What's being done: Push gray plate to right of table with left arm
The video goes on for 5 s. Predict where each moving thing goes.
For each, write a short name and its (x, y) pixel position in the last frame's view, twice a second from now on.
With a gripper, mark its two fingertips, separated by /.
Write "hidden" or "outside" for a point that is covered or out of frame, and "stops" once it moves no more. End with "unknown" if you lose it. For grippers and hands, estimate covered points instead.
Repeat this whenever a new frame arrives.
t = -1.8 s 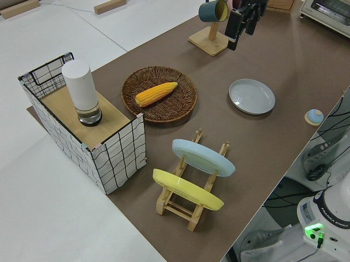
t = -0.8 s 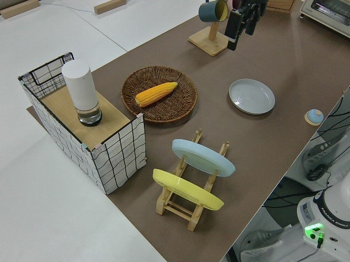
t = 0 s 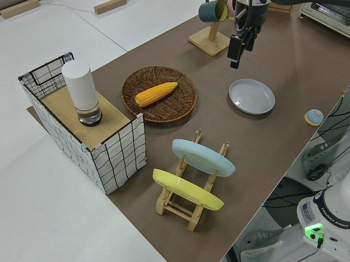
gray plate: (252, 97) (252, 97) (252, 97) (252, 97) (252, 97) (252, 97) (252, 97) (252, 96) (254, 94) (258, 90) (263, 86)
black robot gripper: (234, 67)/(248, 50) (238, 76)/(251, 58) (239, 88)/(251, 70) (241, 102)/(253, 84) (243, 112)/(255, 94) (243, 115)/(255, 97) (243, 118)/(255, 100) (246, 114)/(251, 106) (249, 110)/(251, 107) (253, 106)/(255, 103) (258, 101)/(260, 99)

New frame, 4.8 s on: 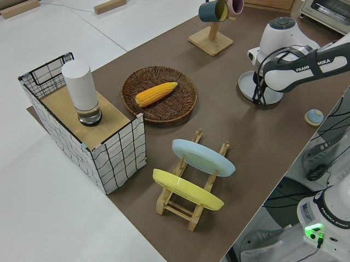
gray plate: (261, 88) (266, 84) (271, 80) (276, 75) (283, 70) (289, 66) (294, 63) (297, 61) (300, 60) stops
black robot gripper: (256, 103)/(258, 100) (261, 99)/(263, 96) (266, 95)/(268, 92) (272, 90)/(274, 87) (280, 85)/(281, 82) (286, 80)/(288, 78) (291, 77)/(293, 74) (294, 75)/(296, 72) (297, 74)/(298, 71) (299, 75)/(302, 68) (300, 76)/(307, 65)

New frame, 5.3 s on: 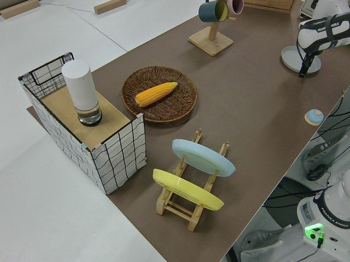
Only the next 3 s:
black robot gripper: (301, 76)/(310, 63) (285, 74)/(295, 60) (269, 71)/(280, 58) (248, 72)/(261, 57) (238, 65)/(251, 49) (236, 51)/(250, 35) (234, 36)/(249, 20)

